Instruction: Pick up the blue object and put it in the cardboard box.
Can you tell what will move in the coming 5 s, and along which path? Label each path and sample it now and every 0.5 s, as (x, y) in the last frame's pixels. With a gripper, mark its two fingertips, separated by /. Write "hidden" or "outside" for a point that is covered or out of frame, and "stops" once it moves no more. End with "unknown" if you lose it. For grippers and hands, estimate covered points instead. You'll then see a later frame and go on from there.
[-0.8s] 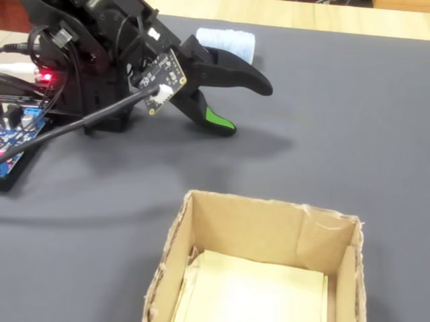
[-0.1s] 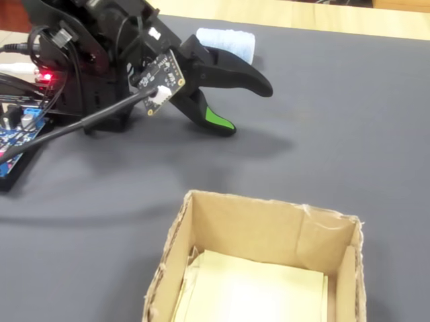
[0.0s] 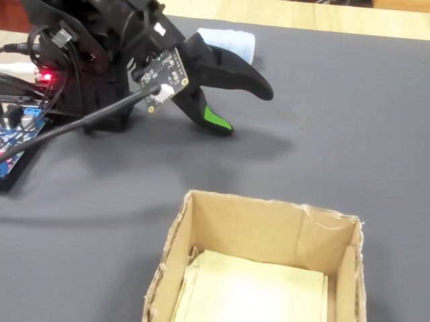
light blue thread spool: (226, 47) (226, 47) (226, 47) (226, 47) (225, 48) (222, 52) (240, 35) (296, 19) (332, 32) (318, 129) (293, 245)
gripper: (264, 107)/(236, 127) (237, 102)/(204, 114) outside/(224, 28) (229, 1)/(221, 27) (243, 18)/(236, 42) (248, 39)/(243, 56) (268, 22)/(262, 37) outside/(310, 9) (363, 35)/(343, 48) (346, 144)/(341, 146) (267, 261)/(267, 247)

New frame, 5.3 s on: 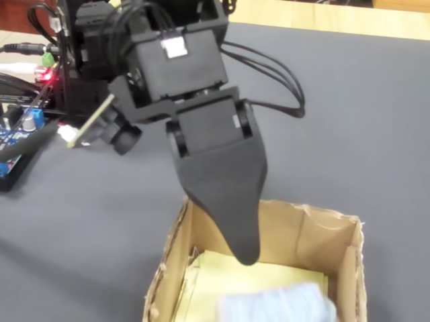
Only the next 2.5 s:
gripper: (255, 271)/(254, 250) (331, 199)/(307, 204) (355, 47)/(325, 84) (296, 70)/(272, 100) (273, 97)/(249, 120) (264, 109)/(238, 128)

